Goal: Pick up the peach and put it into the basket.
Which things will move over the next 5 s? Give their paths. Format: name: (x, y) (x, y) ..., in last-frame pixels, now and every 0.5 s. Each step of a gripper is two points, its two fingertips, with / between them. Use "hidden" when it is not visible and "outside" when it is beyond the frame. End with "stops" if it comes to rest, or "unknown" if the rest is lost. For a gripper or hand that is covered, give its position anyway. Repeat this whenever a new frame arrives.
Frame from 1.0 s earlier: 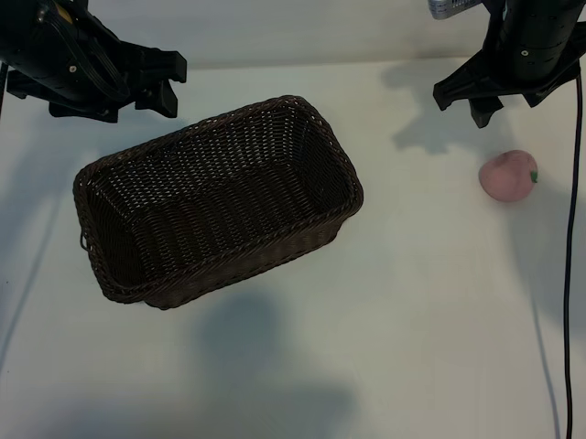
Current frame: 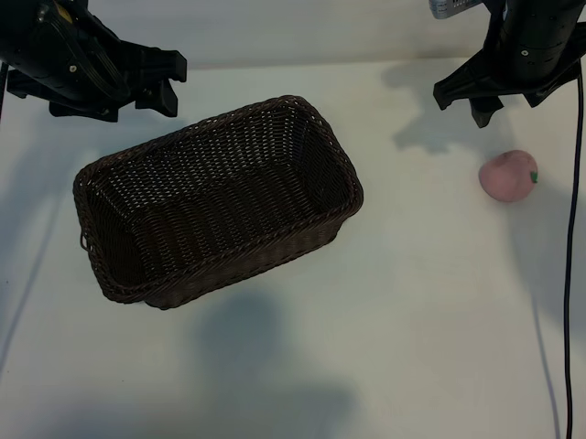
dark brown wicker basket: (218, 201) (218, 201) (218, 201) (218, 201) (222, 200) (231, 198) (240, 198) (258, 202) (283, 158) (298, 147) (305, 162)
robot's left gripper: (122, 110)/(170, 105) (73, 139)/(125, 134) (40, 231)/(92, 215) (79, 250)/(126, 235) (95, 252)/(137, 237) (115, 262)/(136, 255) (129, 256)/(138, 253) (142, 237)/(149, 234) (166, 188)/(173, 186) (189, 159)/(195, 158) (199, 183)/(205, 181)

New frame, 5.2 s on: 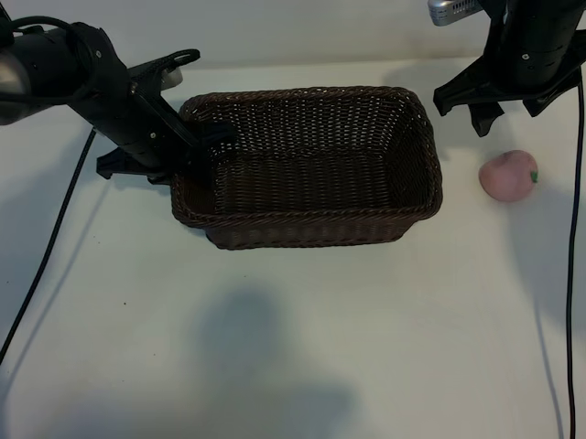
pink peach: (508, 176) (508, 176) (508, 176) (508, 176) (510, 173) (513, 168) (473, 160) (416, 152) (360, 143) (354, 156) (352, 170)
robot's left gripper: (201, 184)/(210, 182) (151, 169)/(199, 161) (126, 123)/(174, 114) (130, 122)/(174, 113) stops
robot's right gripper: (481, 130)/(527, 113) (481, 130)/(527, 113) (467, 123)/(512, 109) (506, 128)/(550, 124) (501, 165)/(539, 161) (518, 166)/(521, 166) (545, 99)/(548, 99) (427, 109)/(430, 109) (357, 126)/(360, 125) (341, 150)/(362, 143) (348, 132)/(389, 117)

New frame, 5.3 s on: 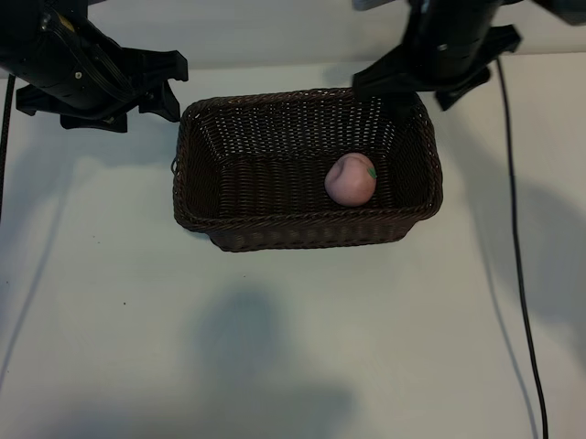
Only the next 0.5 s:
robot's right gripper: (393, 120)/(435, 106) (446, 106)/(489, 95)

